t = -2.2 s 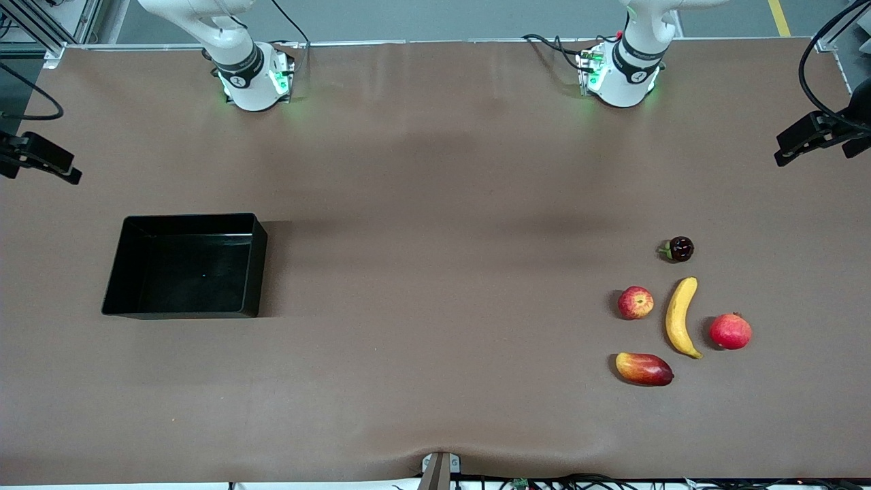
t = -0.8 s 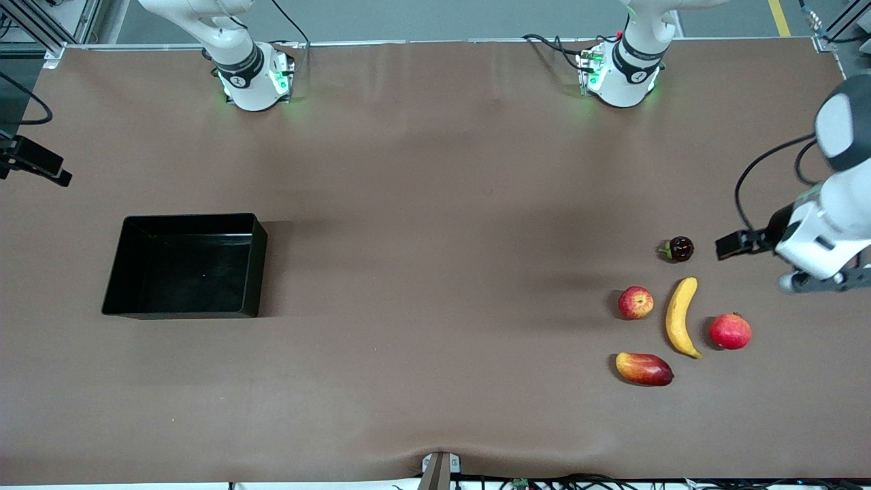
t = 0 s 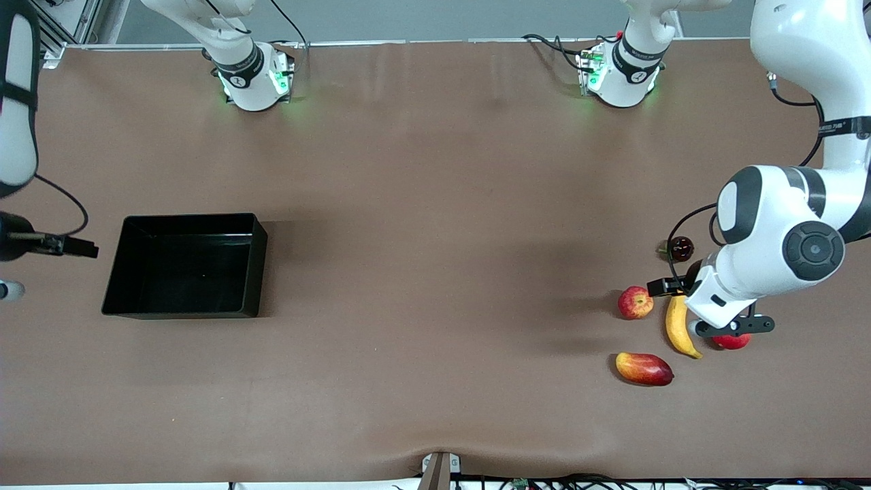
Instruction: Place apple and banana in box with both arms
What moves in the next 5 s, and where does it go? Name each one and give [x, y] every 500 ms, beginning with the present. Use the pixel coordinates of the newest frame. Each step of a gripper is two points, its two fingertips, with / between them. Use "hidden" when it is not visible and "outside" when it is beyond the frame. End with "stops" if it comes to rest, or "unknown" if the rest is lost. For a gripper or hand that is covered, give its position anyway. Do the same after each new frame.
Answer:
black box: [186, 265] [186, 265] [186, 265] [188, 263] [202, 256] [293, 263] [386, 246] [438, 242] [455, 238] stops
red-yellow apple: [636, 302] [636, 302] [636, 302] [636, 302] [636, 302] [657, 303] [676, 293] [706, 288] [697, 283] [655, 279] hidden
robot's left gripper: [654, 293]/[697, 289] [638, 299]/[677, 296] [627, 302]/[665, 299] [619, 306]/[655, 303] [622, 307]/[649, 304] [644, 305]/[675, 303] [660, 296]/[692, 292] [688, 293]/[719, 286] [698, 292]/[728, 283] [602, 276]/[631, 268] [507, 238]/[536, 230]
robot's right gripper: [43, 246]/[92, 251] [70, 274]/[108, 275] [110, 274]/[128, 274] [117, 274]/[119, 273] [125, 269]/[127, 269] [223, 269]/[226, 269] [311, 248]/[314, 248] [378, 239]/[381, 239] [376, 240]/[396, 242] [298, 250]/[338, 258] [210, 253]/[255, 265]

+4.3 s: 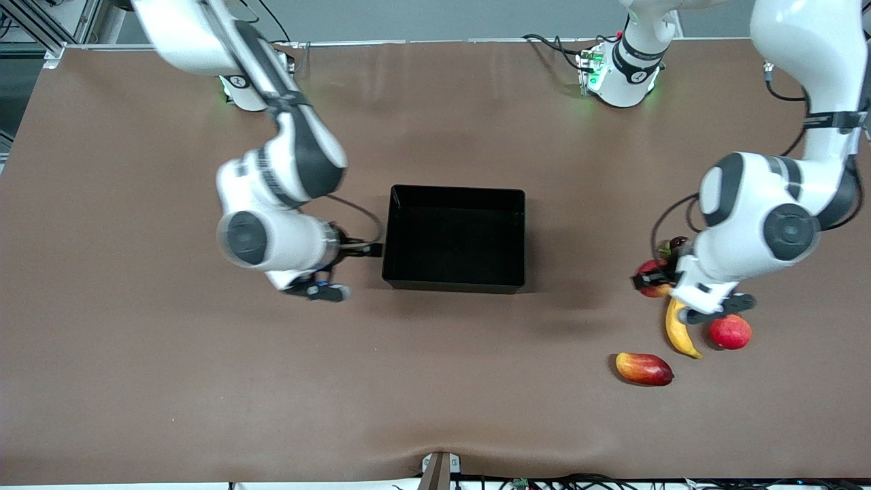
red-yellow apple: [655, 279] hidden hidden hidden hidden hidden hidden [486, 238] stops
robot's left gripper: [639, 284]/[668, 276] [532, 251]/[562, 243] [485, 235]/[513, 227] [474, 244]/[499, 236] [471, 244]/[498, 235] [472, 243]/[507, 229] [558, 263]/[599, 246] [656, 293]/[699, 289] [681, 319]/[720, 321] [658, 320]/[695, 327] [658, 311]/[683, 317]
robot's right gripper: [341, 244]/[378, 248] [236, 255]/[278, 267] [135, 230]/[186, 233] [39, 178]/[94, 180] [21, 155]/[79, 156] [20, 154]/[79, 154] [20, 152]/[79, 152] [20, 152]/[79, 152] [20, 152]/[79, 152] [11, 154]/[71, 150] [6, 153]/[66, 150]

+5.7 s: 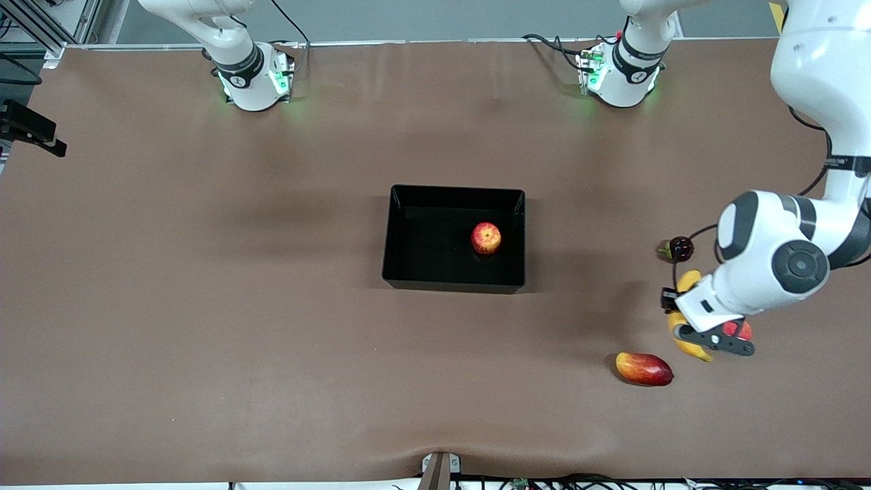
yellow banana: [686, 317] [592, 286] [500, 259] [457, 242] [441, 236] [431, 235] stops
robot's left gripper: [669, 310]/[685, 315] [571, 285]/[588, 287] [481, 260]/[497, 261] [439, 232]/[454, 235] [422, 227]/[436, 230] [417, 233]/[430, 235] [414, 233]/[433, 236] [413, 243]/[451, 247] [521, 255]/[570, 249] [667, 249]/[719, 232] [737, 211]/[793, 197]

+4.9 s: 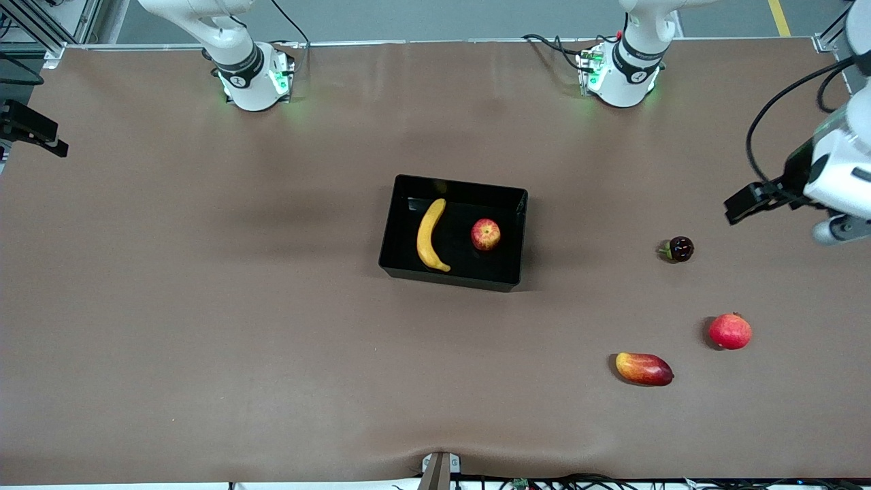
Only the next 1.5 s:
robot's left gripper: [728, 221]/[783, 207] [752, 164]/[809, 156] [736, 144]/[793, 138] [738, 143]/[796, 138]

